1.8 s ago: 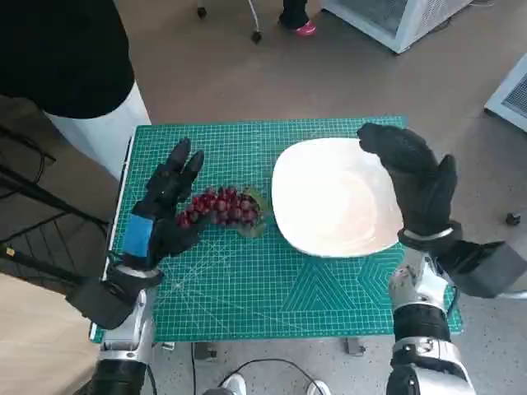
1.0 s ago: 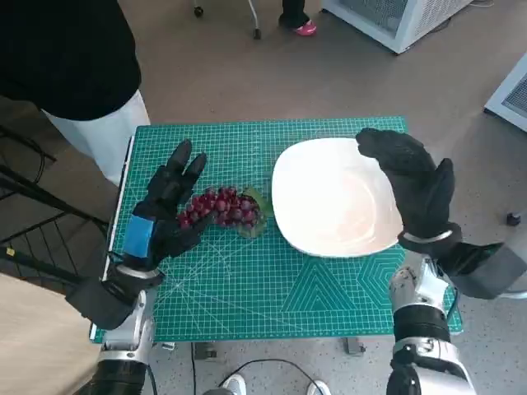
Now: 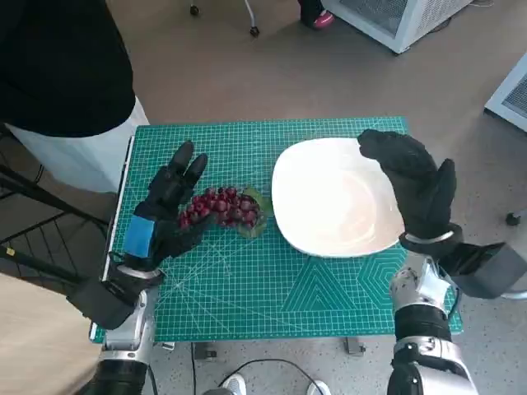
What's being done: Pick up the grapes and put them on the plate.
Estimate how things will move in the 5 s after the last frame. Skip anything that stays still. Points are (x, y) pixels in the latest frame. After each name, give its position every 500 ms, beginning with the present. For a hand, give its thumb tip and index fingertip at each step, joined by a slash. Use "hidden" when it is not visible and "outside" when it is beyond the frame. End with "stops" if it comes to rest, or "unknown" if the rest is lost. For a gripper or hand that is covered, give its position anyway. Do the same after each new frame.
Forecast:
left black-gloved robot hand: (214, 215)/(204, 156) (214, 215)/(204, 156) (214, 215)/(204, 155) (219, 217)/(209, 152) (230, 225)/(225, 154) (240, 216)/(243, 151) (234, 216)/(242, 161) (231, 215)/(240, 166) (228, 215)/(239, 171) stops
human hand on the right: outside outside outside (9, 15)/(12, 36) (1, 7)/(3, 21) (1, 11)/(0, 28) (2, 20)/(2, 39) (4, 28)/(12, 46) (7, 36)/(14, 56) (12, 35)/(19, 56) (14, 34)/(21, 55)
human hand on the left: outside outside outside (11, 29)/(19, 48) (7, 12)/(7, 33) outside (8, 27)/(4, 45) (12, 37)/(9, 54) (2, 29)/(14, 49) stops

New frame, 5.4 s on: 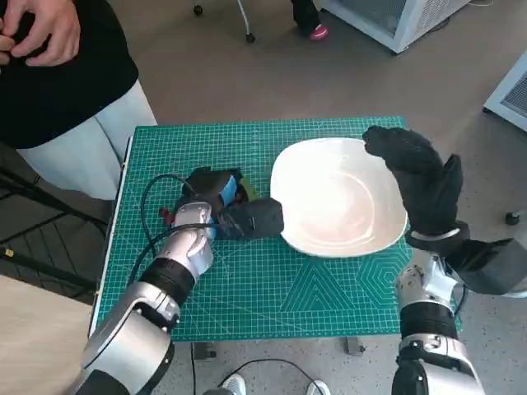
bunch of red grapes: (215, 202) (214, 203) (212, 203) (214, 192) (218, 183) (227, 184) (269, 182) (307, 182) (321, 186) (324, 187) (321, 191)
left black-gloved robot hand: (226, 210)/(239, 174) (226, 209)/(238, 173) (225, 208)/(237, 173) (229, 196)/(243, 160) (234, 185)/(251, 147) (244, 186)/(260, 148) (289, 185)/(305, 145) (328, 186)/(346, 144) (339, 190)/(361, 150) (342, 195)/(365, 156) (339, 201)/(362, 160)
right black-gloved robot hand: (455, 156)/(367, 132) (455, 156)/(367, 132) (455, 156)/(367, 131) (453, 155)/(366, 131) (454, 152)/(366, 128) (456, 152)/(367, 128) (461, 153)/(370, 126) (468, 155)/(376, 126) (477, 159)/(383, 128) stops
human hand on the right: (8, 32)/(15, 53) (4, 28)/(12, 51) (2, 21)/(2, 43) (1, 20)/(1, 40) (1, 19)/(0, 38) (2, 23)/(2, 40) (2, 23)/(2, 41) stops
human hand on the left: (2, 25)/(12, 44) (12, 39)/(6, 55) (14, 31)/(6, 49) (8, 30)/(4, 51) (6, 29)/(4, 50) (8, 32)/(10, 52) (7, 33)/(8, 52) (6, 34)/(7, 53) outside (5, 36)/(7, 54) (5, 36)/(7, 55)

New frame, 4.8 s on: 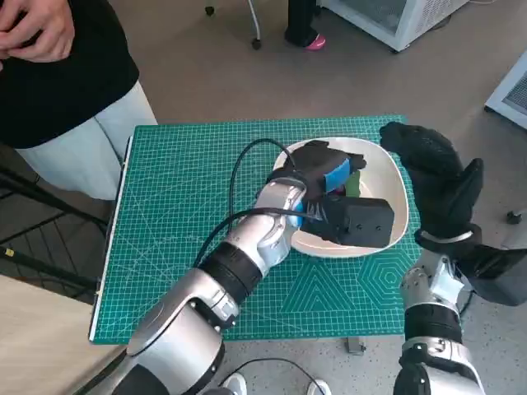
bunch of red grapes: (322, 188) (318, 196) (316, 199) stops
left black-gloved robot hand: (339, 199)/(363, 160) (338, 204)/(360, 159) (335, 206)/(365, 147) (309, 196)/(335, 123) (268, 187)/(262, 111) (227, 193)/(207, 118) (216, 201)/(191, 128) (214, 205)/(192, 136) (212, 209)/(194, 144) (212, 211)/(195, 148) (211, 211)/(197, 151)
right black-gloved robot hand: (478, 160)/(385, 128) (476, 160)/(383, 128) (474, 161)/(382, 129) (472, 163)/(381, 131) (467, 165)/(378, 133) (458, 162)/(371, 131) (457, 157)/(369, 128) stops
human hand on the left: (5, 36)/(7, 55) (5, 36)/(7, 56) (3, 38)/(5, 57) outside outside (6, 13)/(13, 55) (5, 17)/(12, 58) (4, 27)/(16, 63) (9, 42)/(31, 69) (2, 62)/(24, 91) (0, 92)/(13, 114)

